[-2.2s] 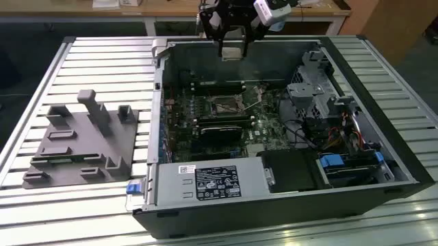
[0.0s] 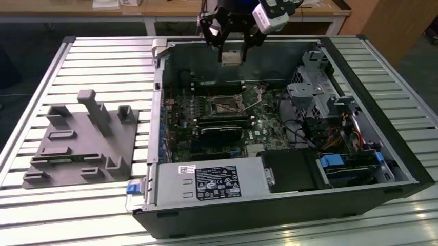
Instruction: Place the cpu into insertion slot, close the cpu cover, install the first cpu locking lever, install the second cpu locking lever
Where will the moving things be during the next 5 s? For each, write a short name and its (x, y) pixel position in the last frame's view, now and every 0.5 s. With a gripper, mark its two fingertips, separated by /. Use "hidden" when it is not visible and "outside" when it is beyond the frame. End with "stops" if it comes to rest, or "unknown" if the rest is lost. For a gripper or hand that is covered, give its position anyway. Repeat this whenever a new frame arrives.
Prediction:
square silver CPU: (231, 59) (231, 63) (231, 66) (231, 70) (231, 72) (231, 75) (230, 78) (230, 81) (230, 84) (229, 86) (229, 89)
gripper: (241, 65)/(222, 65) (241, 68)/(221, 68) (240, 71)/(221, 72) (240, 74)/(221, 75) (240, 77)/(221, 78) (239, 80)/(221, 80) (239, 83)/(221, 83) (239, 85)/(221, 86) (238, 88)/(221, 88) (238, 89)/(220, 90) (237, 92)/(220, 93)

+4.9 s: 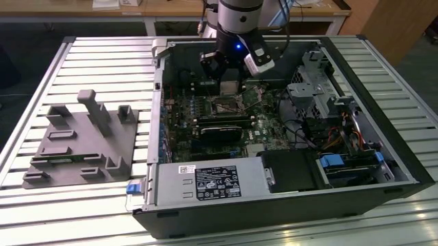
square silver CPU: (229, 88) (229, 90) (229, 93) (229, 95) stops
gripper: (237, 91)/(220, 92) (237, 94)/(220, 95) (237, 96)/(220, 97) (237, 98)/(221, 99) (237, 99)/(221, 100) (237, 99)/(221, 100) stops

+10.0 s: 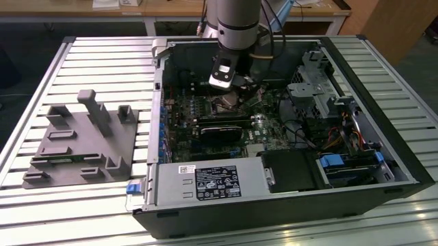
gripper: (240, 108)/(229, 98) (239, 108)/(230, 98) (239, 109)/(230, 98) (239, 109)/(231, 98) (239, 110)/(231, 98) (238, 110)/(232, 99) (238, 111)/(233, 99) (236, 111)/(232, 99) (234, 111)/(230, 99) stops

